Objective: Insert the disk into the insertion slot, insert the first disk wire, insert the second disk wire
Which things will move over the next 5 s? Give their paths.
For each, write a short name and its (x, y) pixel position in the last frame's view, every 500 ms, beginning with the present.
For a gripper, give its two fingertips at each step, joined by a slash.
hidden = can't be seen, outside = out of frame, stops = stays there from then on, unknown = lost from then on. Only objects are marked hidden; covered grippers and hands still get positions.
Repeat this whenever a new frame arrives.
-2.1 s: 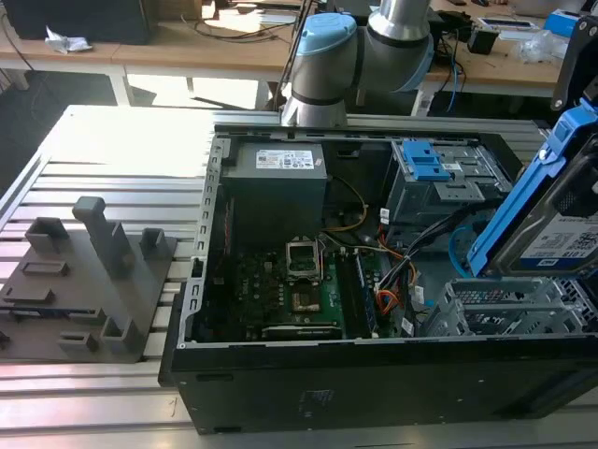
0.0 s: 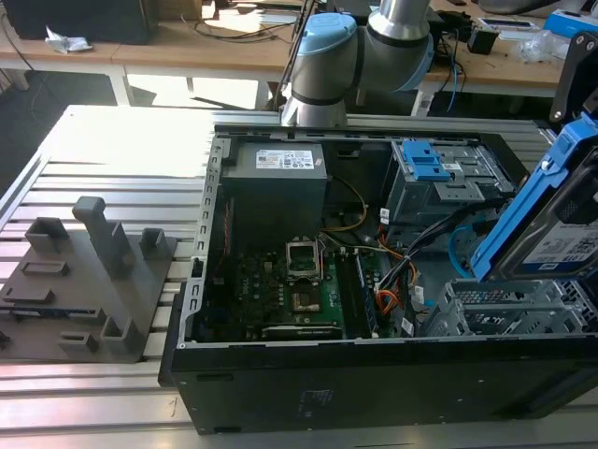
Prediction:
hard disk in blue caddy: (563, 206) (563, 209) (562, 211) (560, 214) (558, 217) (557, 219) (555, 223) (553, 225) (551, 224) (547, 216) (543, 212)
gripper: (549, 189)/(569, 214) (547, 191)/(567, 217) (546, 193)/(566, 218) (544, 195)/(564, 221) (541, 199)/(561, 224) (540, 201)/(559, 227) (536, 206)/(555, 231) (533, 210)/(551, 235) (530, 206)/(548, 230) (525, 198)/(542, 221) (521, 192)/(537, 215)

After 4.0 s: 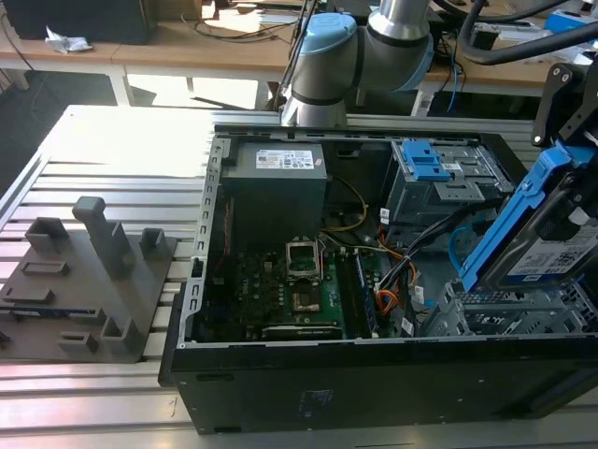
hard disk in blue caddy: (551, 224) (547, 216) (543, 212) (540, 211) (540, 216) (539, 221) (539, 225) (538, 230) (538, 233) (538, 236) (538, 239)
gripper: (530, 206)/(548, 230) (525, 198)/(542, 221) (521, 192)/(537, 215) (517, 194)/(533, 217) (514, 199)/(529, 222) (515, 204)/(531, 226) (517, 207)/(533, 229) (517, 213)/(532, 236) (517, 217)/(531, 240) stops

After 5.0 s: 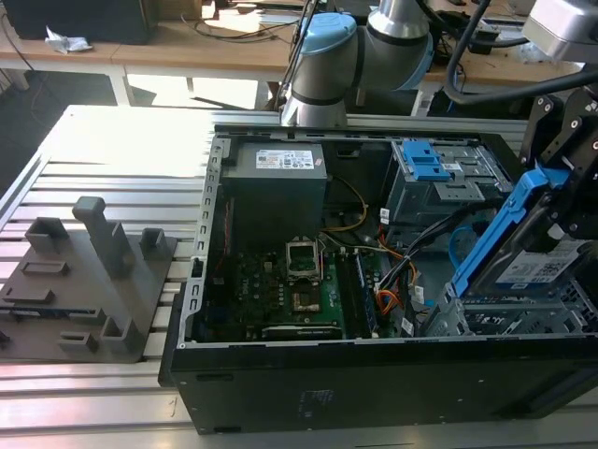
hard disk in blue caddy: (538, 239) (538, 240) (535, 244) (533, 249) (529, 254) (522, 263) (518, 269) (516, 271) (491, 316) stops
gripper: (518, 221)/(532, 244) (517, 223)/(531, 246) (515, 226)/(529, 249) (511, 232)/(524, 254) (507, 237)/(520, 260) (500, 247)/(512, 270) (495, 254)/(506, 277) (494, 255)/(505, 278) (493, 252)/(507, 281) (495, 257)/(504, 276) (499, 266)/(499, 267)

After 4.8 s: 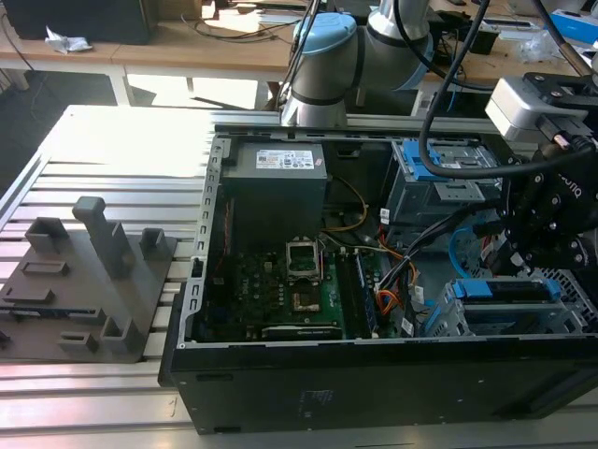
gripper: (498, 265)/(500, 268) (499, 266)/(499, 267) (507, 266)/(507, 266) (523, 259)/(524, 260) (526, 255)/(526, 255) (525, 230)/(526, 231) (510, 208)/(510, 208) (508, 205)/(508, 206) (507, 206)/(508, 206) (507, 206)/(508, 206) (504, 202)/(510, 211)

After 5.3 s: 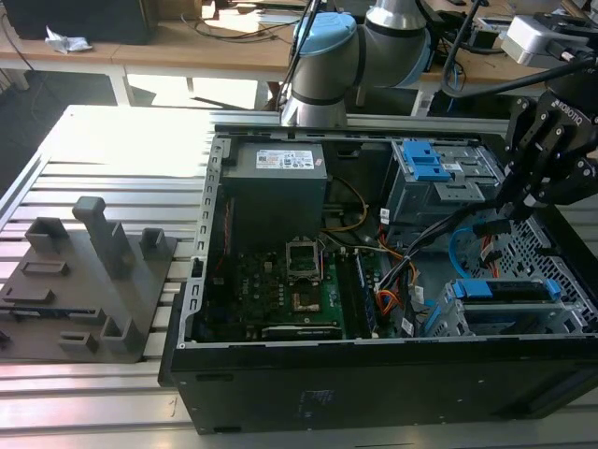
gripper: (502, 198)/(513, 215) (501, 196)/(512, 213) (500, 195)/(511, 210) (500, 195)/(511, 211) (503, 199)/(514, 214) (502, 199)/(514, 214) (500, 203)/(512, 218) (499, 205)/(511, 220) (498, 206)/(510, 221) stops

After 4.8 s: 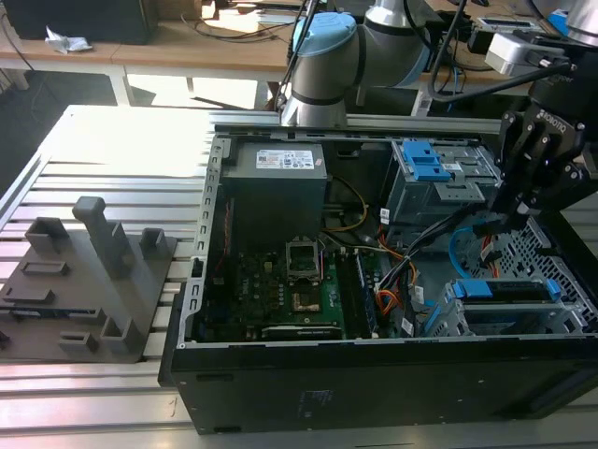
multicoloured power cable with black connector: (490, 243) (490, 243) (490, 243) (490, 243) (490, 243) (489, 243) (489, 244) (488, 244) (490, 247) (494, 255) (499, 263)
gripper: (497, 209)/(508, 225) (496, 211)/(507, 226) (495, 214)/(506, 229) (493, 215)/(504, 229) (491, 212)/(501, 227) (491, 218)/(502, 232) (491, 219)/(502, 233) (494, 223)/(499, 229) (495, 224)/(498, 228) (497, 229)/(501, 234) (510, 252)/(515, 258)

